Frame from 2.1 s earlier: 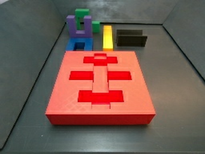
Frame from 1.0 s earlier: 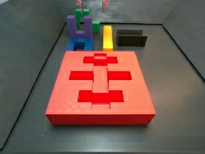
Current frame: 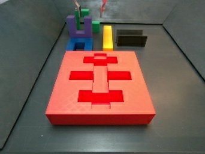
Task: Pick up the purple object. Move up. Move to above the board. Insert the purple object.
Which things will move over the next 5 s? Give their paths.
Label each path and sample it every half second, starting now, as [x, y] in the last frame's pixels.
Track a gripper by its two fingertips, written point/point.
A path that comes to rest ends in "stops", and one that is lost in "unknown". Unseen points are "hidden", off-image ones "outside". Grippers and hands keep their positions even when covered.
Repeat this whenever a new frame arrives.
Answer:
purple U-shaped block: [80, 27] [80, 27] [82, 27] [82, 27] [82, 27] [83, 26] [82, 15] hidden hidden hidden hidden
gripper: [100, 17]/[81, 17] [100, 23]/[81, 23] [96, 23]/[85, 23] [94, 23]/[86, 23] [94, 23]/[86, 23] [94, 23]/[86, 23] [94, 11]/[85, 11] outside outside outside outside

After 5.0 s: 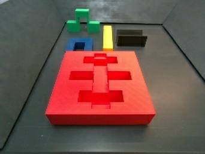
purple U-shaped block: hidden [88, 15] [100, 50] [105, 74] [104, 78] [104, 79] [103, 80] [103, 80] [103, 78] [102, 81] [101, 86]
gripper: outside outside [132, 43]/[112, 42] [133, 66]/[113, 66] [131, 71]/[112, 71] [131, 72]/[113, 71] [130, 75]/[111, 75] [130, 72]/[111, 72] [131, 70]/[112, 69] [129, 70]/[110, 70] [126, 76]/[108, 75]

